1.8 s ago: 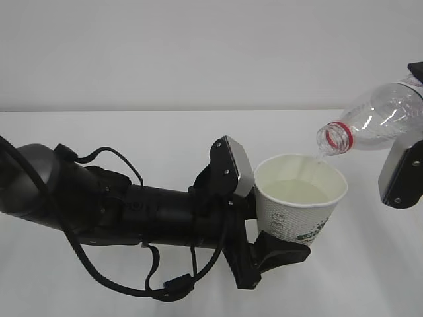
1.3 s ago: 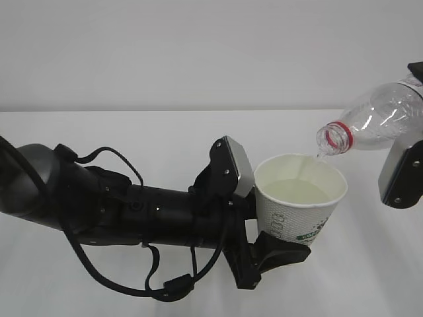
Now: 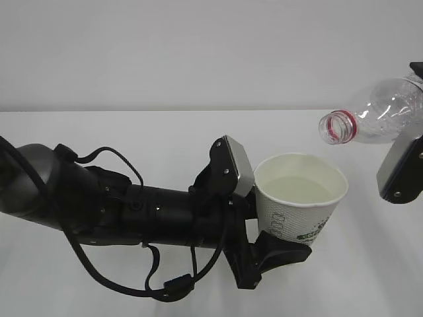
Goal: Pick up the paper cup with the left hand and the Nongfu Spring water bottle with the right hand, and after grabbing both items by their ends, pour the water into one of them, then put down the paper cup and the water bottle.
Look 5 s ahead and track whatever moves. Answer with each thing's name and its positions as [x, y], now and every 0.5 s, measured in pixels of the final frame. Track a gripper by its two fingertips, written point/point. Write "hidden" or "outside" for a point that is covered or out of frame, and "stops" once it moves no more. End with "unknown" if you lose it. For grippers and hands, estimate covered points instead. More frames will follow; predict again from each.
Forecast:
clear water bottle with red label: [399, 108] [407, 103] [416, 99] [421, 98] [419, 103] [409, 112] [393, 114] [384, 113] [384, 127] [376, 120] [373, 123]
robot's right gripper: [399, 107]/[418, 70] [395, 107]/[422, 70] [392, 106]/outside [390, 105]/outside [387, 98]/outside [381, 115]/[420, 107] [361, 125]/[396, 118] [351, 125]/[384, 123] [354, 136]/[387, 136] [348, 127]/[379, 127] [345, 133]/[377, 133]

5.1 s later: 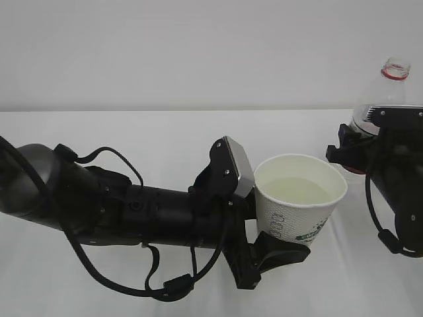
clear water bottle with red label: [372, 124] [370, 129] [370, 129] [370, 130] [369, 131] [367, 133] [364, 134] stops
robot's right gripper: [345, 134]/[376, 134] [344, 138]/[375, 138] [344, 138]/[375, 138] [344, 138]/[375, 138] [344, 140]/[375, 140] [339, 142]/[372, 141] [334, 147]/[371, 145] [333, 148]/[370, 147] [342, 169]/[380, 168] [347, 172]/[387, 170] [364, 182]/[406, 180]

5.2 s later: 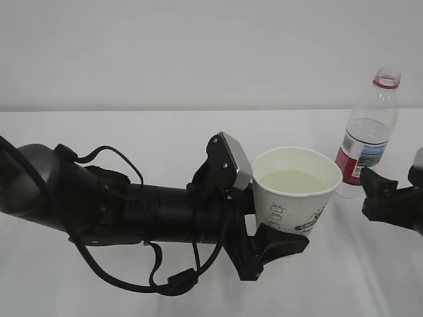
white paper cup: [295, 193] [284, 183] [248, 156] [221, 145] [182, 129] [147, 121] [117, 123] [89, 127] [81, 130] [86, 140] [89, 141]
robot's left gripper: [284, 210]/[302, 240] [274, 200]/[293, 227] [243, 175]/[262, 195] [223, 162]/[242, 179] [183, 148]/[202, 162] [154, 142]/[175, 154] [118, 146]/[142, 152] [92, 150]/[118, 151] [83, 153]/[111, 151] [86, 167]/[113, 166] [90, 163]/[116, 162]
robot's right gripper: [367, 177]/[409, 175] [353, 172]/[391, 166] [355, 179]/[393, 172] stops

